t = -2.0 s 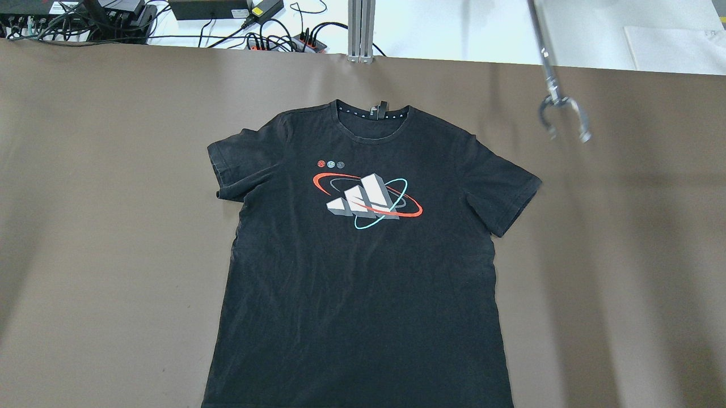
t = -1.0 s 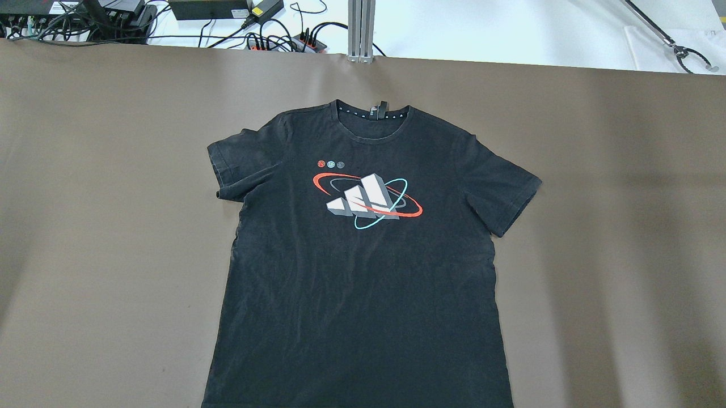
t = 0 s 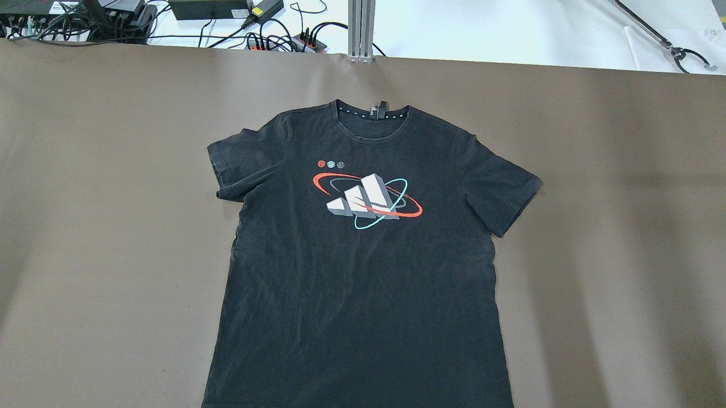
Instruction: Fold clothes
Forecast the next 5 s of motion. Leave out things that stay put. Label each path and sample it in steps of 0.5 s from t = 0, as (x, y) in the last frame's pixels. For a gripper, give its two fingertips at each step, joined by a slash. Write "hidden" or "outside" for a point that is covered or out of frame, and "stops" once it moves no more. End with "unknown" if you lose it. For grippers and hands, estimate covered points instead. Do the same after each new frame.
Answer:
robot's right gripper: outside (646, 145)/(690, 141) (563, 154)/(599, 154) (536, 174)/(566, 172) (529, 184)/(555, 182) (535, 184)/(542, 184) (527, 175)/(527, 175) (486, 180)/(486, 181) (456, 173)/(457, 173) (436, 170)/(436, 171) (432, 175)/(432, 175)

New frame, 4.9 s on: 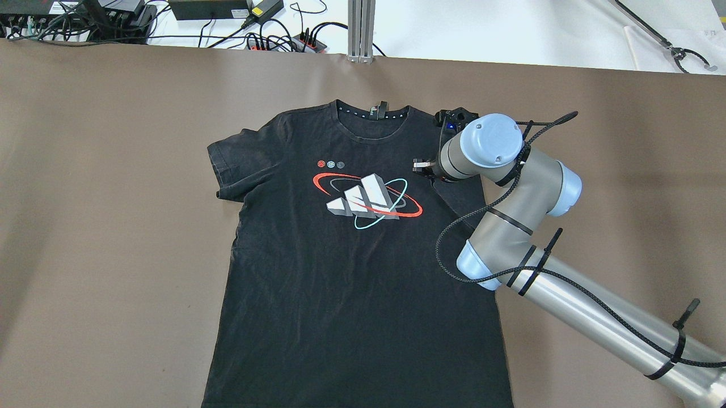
robot's left gripper: outside outside (43, 103)/(80, 116) (150, 119)/(178, 127) (191, 132)/(206, 136) (200, 142)/(209, 143) (206, 147)/(215, 149) (223, 146)/(223, 146) (226, 142)/(226, 142) (208, 139)/(224, 142) (200, 143)/(223, 147)
robot's right gripper: (432, 175)/(432, 175) (421, 178)/(437, 179) (410, 176)/(446, 180) (416, 179)/(451, 183) (417, 178)/(453, 182) (418, 174)/(454, 177) (418, 173)/(454, 177) (419, 174)/(455, 177) (428, 174)/(464, 178) (441, 176)/(477, 179) (441, 175)/(477, 179)

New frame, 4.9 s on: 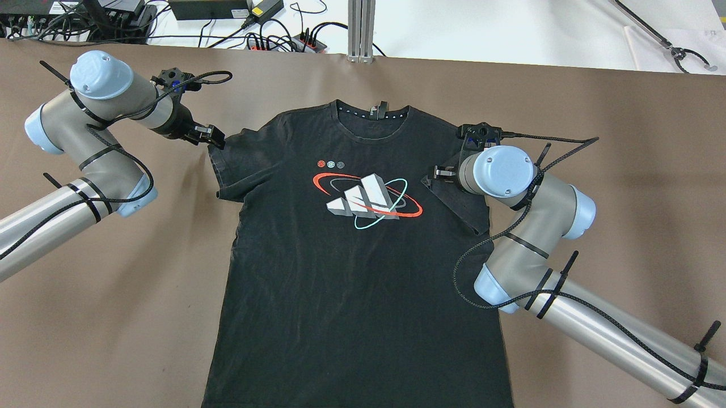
robot's left gripper: (199, 142)/(224, 146) (204, 144)/(221, 147) (209, 142)/(224, 145) (209, 142)/(220, 144) (209, 143)/(218, 144) (215, 140)/(216, 140) (221, 133)/(221, 133) (252, 155)/(252, 155) (299, 159)/(299, 159) (320, 149)/(320, 149) (321, 151)/(323, 151)

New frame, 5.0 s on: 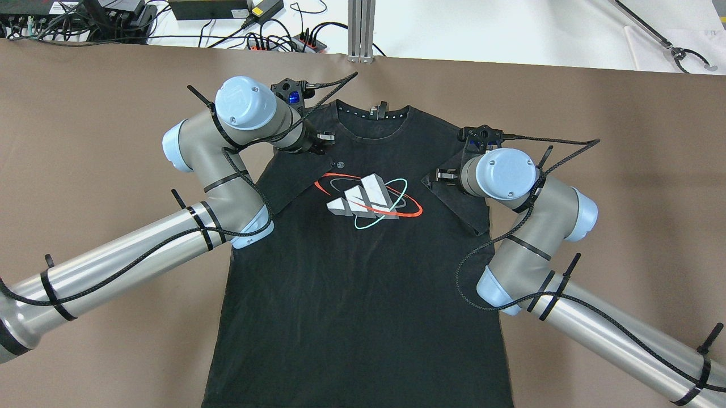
robot's left gripper: (321, 151)/(323, 151) (309, 155)/(337, 150) (256, 223)/(294, 215) (230, 268)/(270, 256) (230, 286)/(271, 272) (227, 290)/(268, 276) (225, 290)/(266, 276) (223, 290)/(264, 276) (187, 342)/(224, 326) (177, 390)/(202, 380) (188, 405)/(211, 396)
robot's right gripper: (442, 178)/(478, 181) (434, 182)/(471, 187) (432, 245)/(471, 260) (454, 350)/(490, 373) outside outside outside outside outside stops

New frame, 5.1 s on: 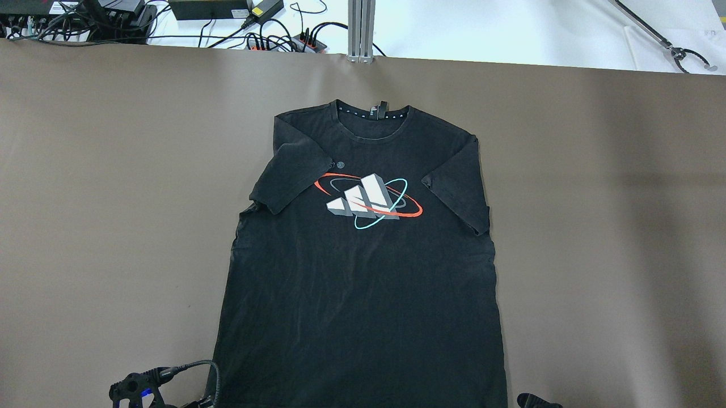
black printed T-shirt: (365, 264) (365, 264) (365, 264) (364, 265) (364, 266) (363, 264) (365, 247) (367, 215) (364, 200) (362, 186) (364, 183)
robot's left gripper: (190, 407)/(213, 398) outside/(215, 403) outside/(219, 404) (212, 407)/(213, 407) outside (201, 392)/(203, 392) (215, 310)/(216, 309) (222, 222)/(223, 221) (208, 178)/(210, 178) (210, 143)/(211, 142) (236, 121)/(238, 120)
robot's right gripper: outside outside outside outside outside outside (513, 327)/(513, 327) (521, 233)/(522, 234) (532, 173)/(533, 173) (519, 131)/(520, 131) (505, 121)/(505, 122)

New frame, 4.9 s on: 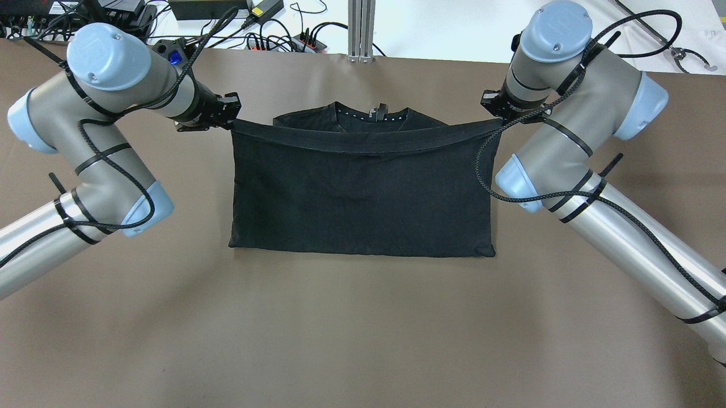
robot's left gripper: (230, 125)/(231, 125) (244, 114)/(245, 113) (230, 107)/(248, 100) (218, 100)/(243, 89) (208, 88)/(232, 76) (204, 78)/(229, 66) (207, 65)/(232, 53) (207, 64)/(233, 51) (207, 68)/(233, 56) stops
robot's right gripper: (507, 122)/(508, 122) (500, 122)/(501, 122) (496, 115)/(496, 115) (487, 99)/(509, 108) (487, 138)/(511, 149) (486, 208)/(509, 221) (488, 231)/(509, 244) (476, 242)/(494, 256) (481, 247)/(488, 252) (499, 259)/(500, 259) (474, 310)/(475, 310)

